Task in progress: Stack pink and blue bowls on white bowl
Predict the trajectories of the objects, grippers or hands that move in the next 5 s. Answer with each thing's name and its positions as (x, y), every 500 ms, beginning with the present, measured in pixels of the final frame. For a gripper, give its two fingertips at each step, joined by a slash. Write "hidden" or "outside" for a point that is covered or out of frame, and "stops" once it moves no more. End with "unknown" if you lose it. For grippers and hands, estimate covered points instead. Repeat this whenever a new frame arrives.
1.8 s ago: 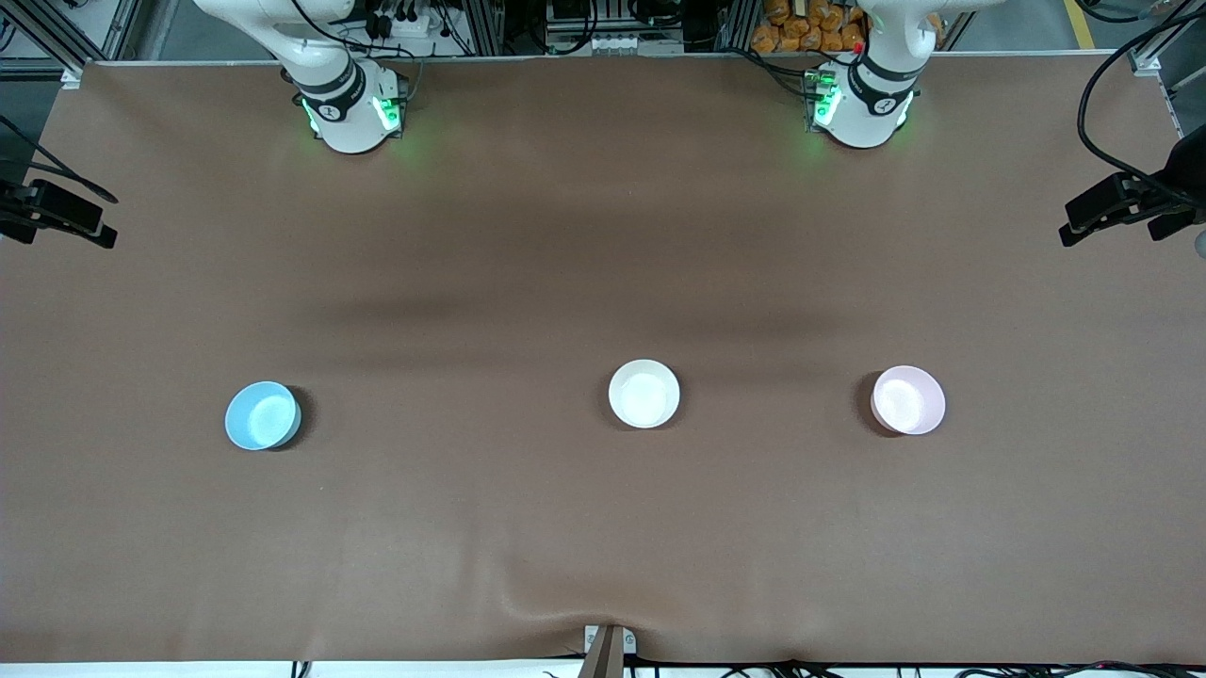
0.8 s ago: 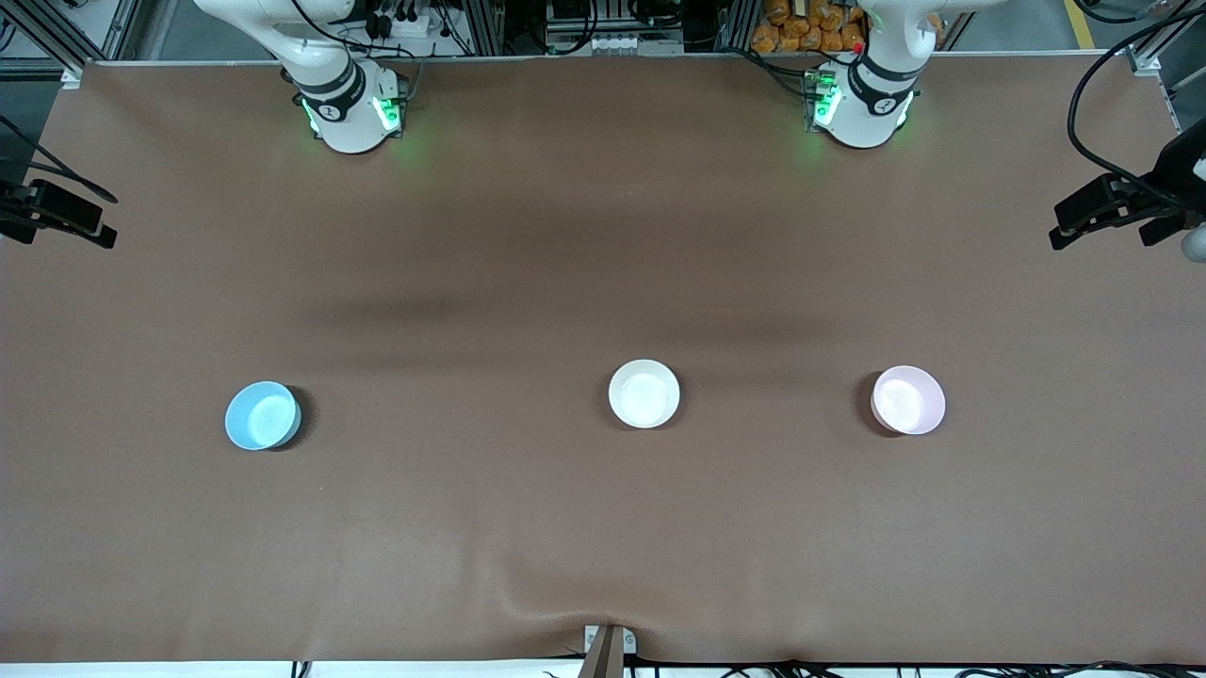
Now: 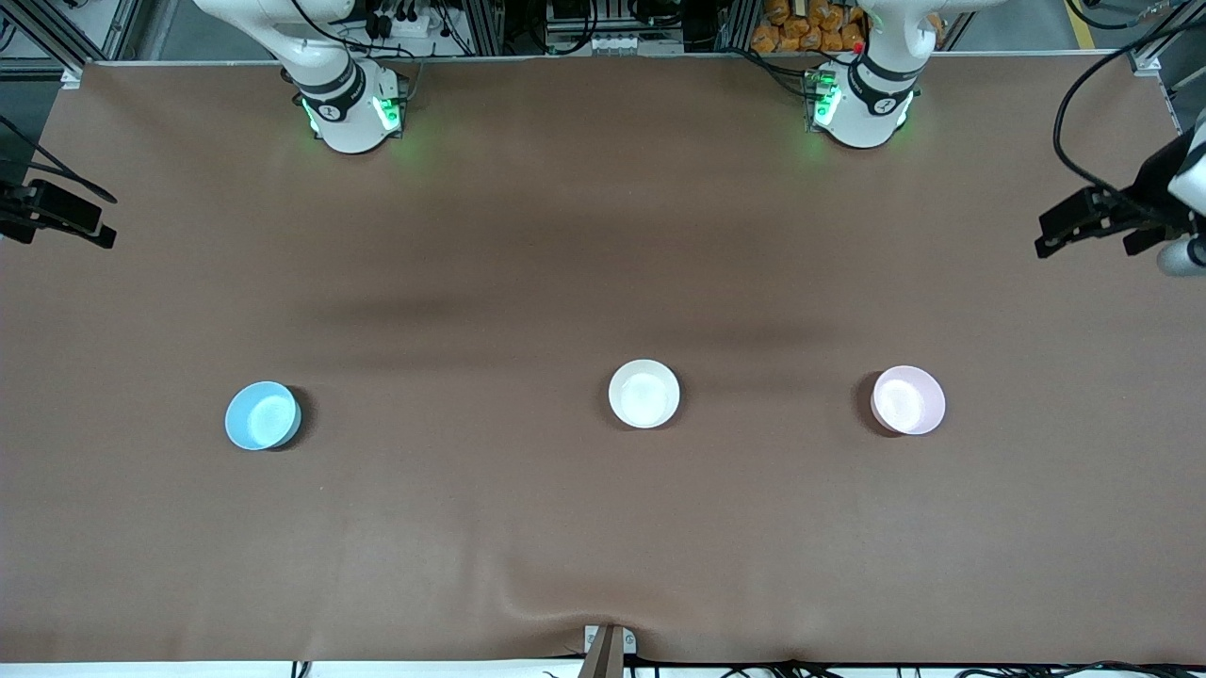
pink bowl: (908, 399) (908, 399) (908, 399) (908, 399) (908, 399) (908, 399) (886, 402) (824, 408) (732, 400) (657, 383) (648, 385)
robot's left gripper: (1042, 253)/(1122, 249) (1045, 338)/(1111, 328) (987, 376)/(1040, 367) (955, 379)/(1000, 372) (930, 387)/(965, 383) (923, 399)/(947, 395) (931, 401)/(932, 401) (848, 404)/(850, 404) (746, 396)/(747, 396) (684, 378)/(685, 377) (671, 377)/(672, 376)
robot's right gripper: (36, 236)/(110, 240) (36, 236)/(110, 240) (51, 256)/(121, 262) (60, 300)/(125, 301) (49, 334)/(113, 324) (75, 366)/(135, 355) (127, 396)/(183, 389) (179, 412)/(231, 411) (205, 409)/(253, 415) (222, 403)/(261, 416) (236, 408)/(243, 410)

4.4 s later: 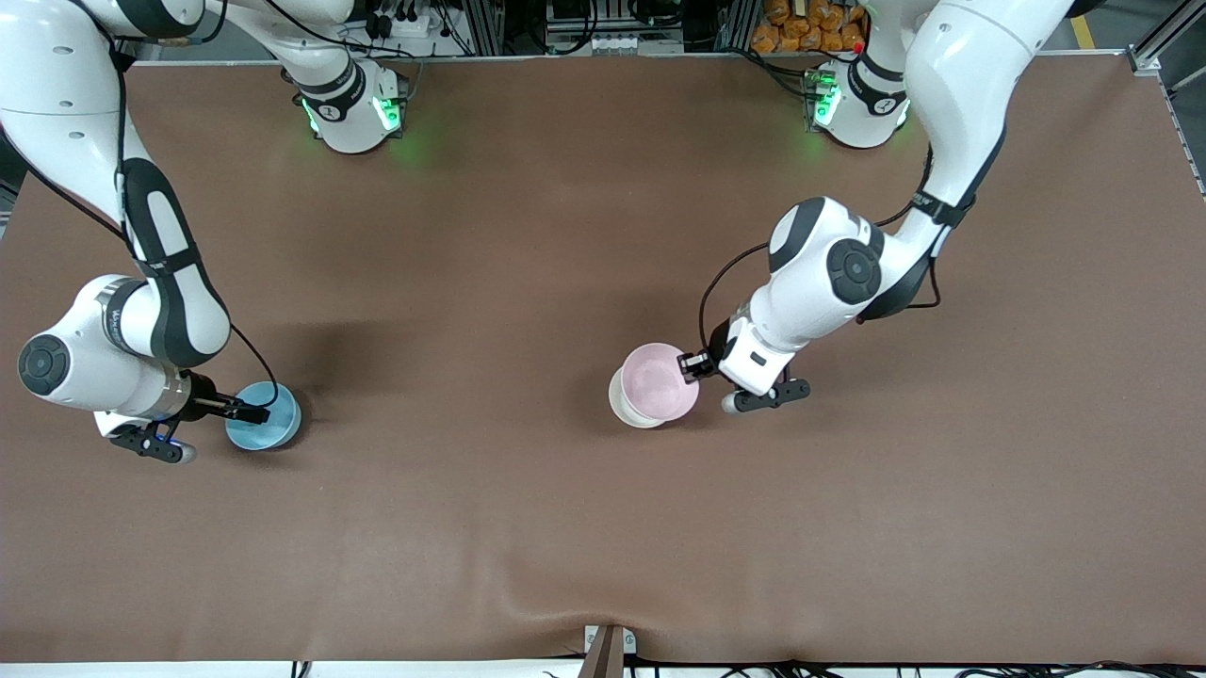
blue bowl: (262, 416) (263, 417) (269, 412) (280, 400) (321, 390) (455, 391) (581, 390) (624, 388) (644, 383) stops
robot's left gripper: (687, 377)/(688, 377) (672, 377)/(674, 376) (671, 380)/(672, 380) (666, 388)/(686, 383) (717, 398)/(768, 387) (906, 351)/(965, 332) (997, 317)/(1058, 295) (1040, 280)/(1107, 260) (1063, 259)/(1134, 241) (1055, 242)/(1133, 228) (1064, 233)/(1143, 221)
robot's right gripper: (220, 403)/(262, 416) (232, 407)/(248, 412) (226, 409)/(227, 410) (206, 383)/(207, 384) (301, 380)/(302, 380) (439, 367)/(440, 368) (562, 371)/(562, 372) (606, 359)/(607, 360) (624, 362)/(625, 362) (627, 357)/(628, 358) (610, 363)/(626, 380)

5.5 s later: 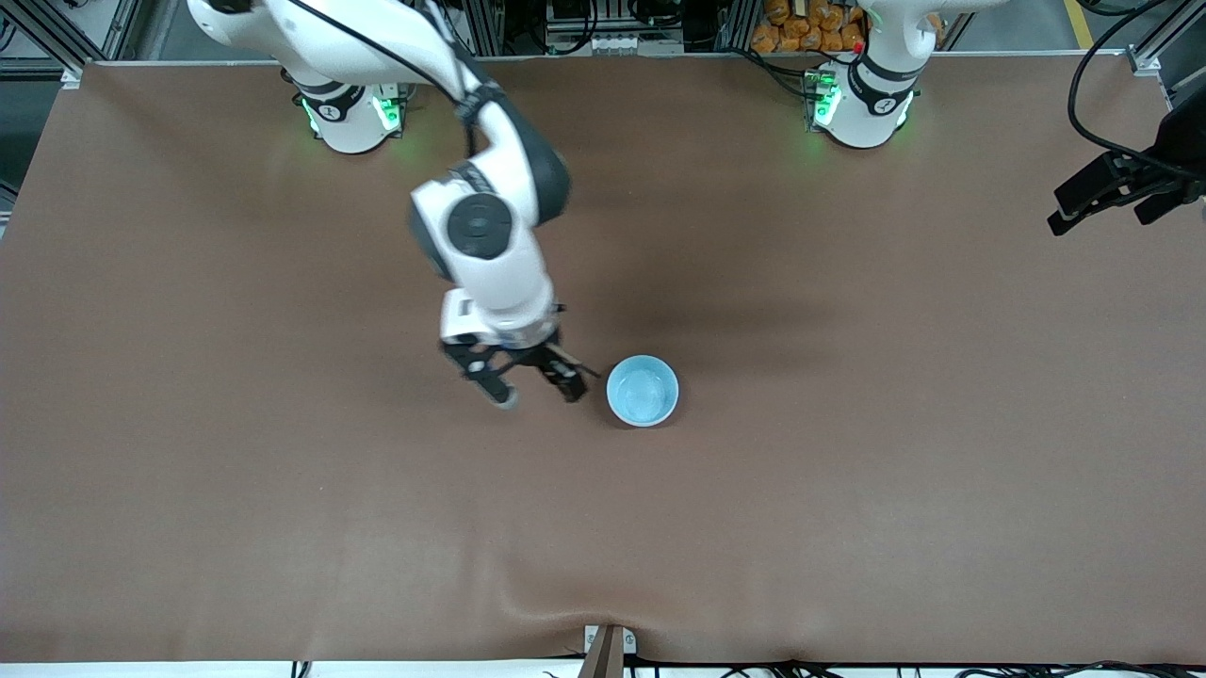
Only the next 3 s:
robot's left gripper: (1055, 229)/(1134, 218) (1035, 240)/(1112, 233) (1004, 232)/(1083, 228) (1009, 224)/(1088, 221) (1013, 221)/(1092, 217) (1019, 214)/(1099, 209) (1022, 213)/(1102, 208)
robot's right gripper: (527, 361)/(568, 396) (369, 367)/(421, 395) (211, 341)/(271, 358) (89, 300)/(155, 305) (61, 251)/(132, 253) (78, 238)/(151, 239) (87, 237)/(160, 239)

